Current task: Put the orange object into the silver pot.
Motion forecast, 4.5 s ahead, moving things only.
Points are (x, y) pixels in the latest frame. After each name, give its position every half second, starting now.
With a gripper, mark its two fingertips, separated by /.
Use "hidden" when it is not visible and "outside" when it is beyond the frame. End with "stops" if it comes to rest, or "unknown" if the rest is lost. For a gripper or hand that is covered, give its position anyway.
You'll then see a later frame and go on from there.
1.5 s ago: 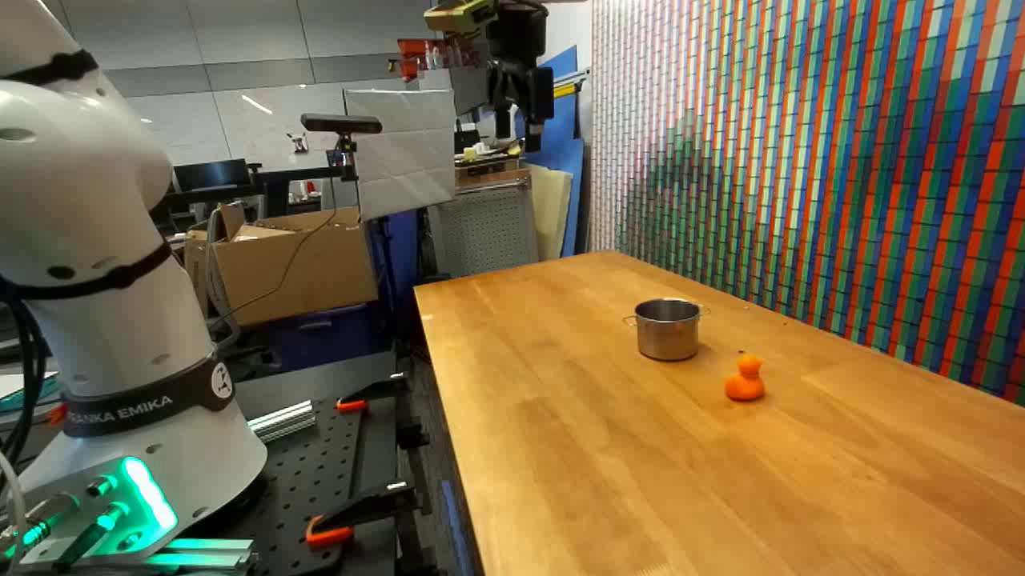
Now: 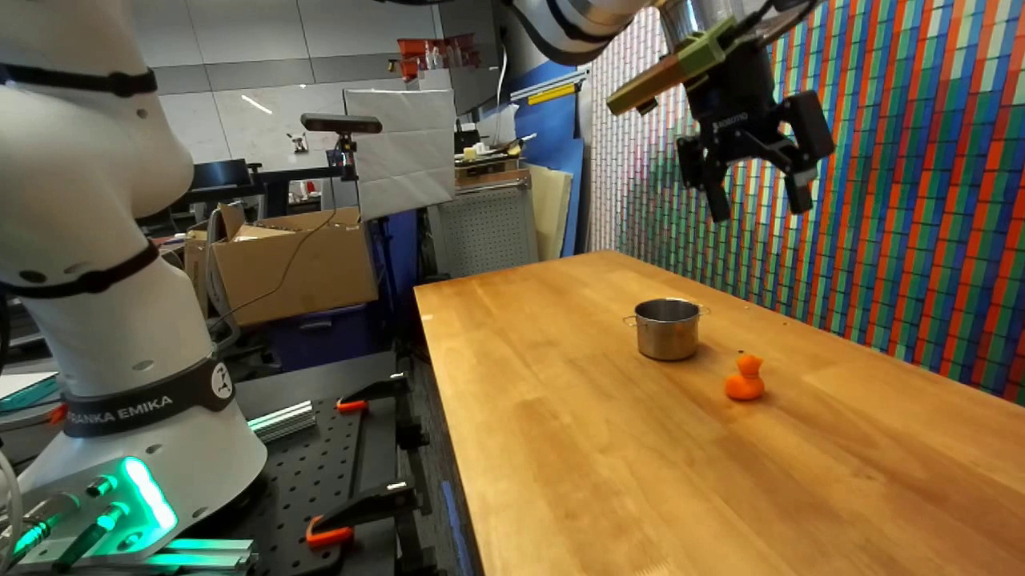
orange rubber duck: (745, 381) (745, 381) (745, 381) (746, 381) (746, 381) (730, 330) (703, 259) (668, 303) hidden hidden
gripper: (803, 214)/(727, 223) (783, 327)/(716, 316) (777, 379)/(718, 358) (753, 399)/(712, 379) (759, 398)/(736, 387) (741, 346)/(721, 337) (714, 276)/(695, 269) (673, 286)/(653, 275) (708, 281)/(669, 264) (732, 197)/(683, 191)

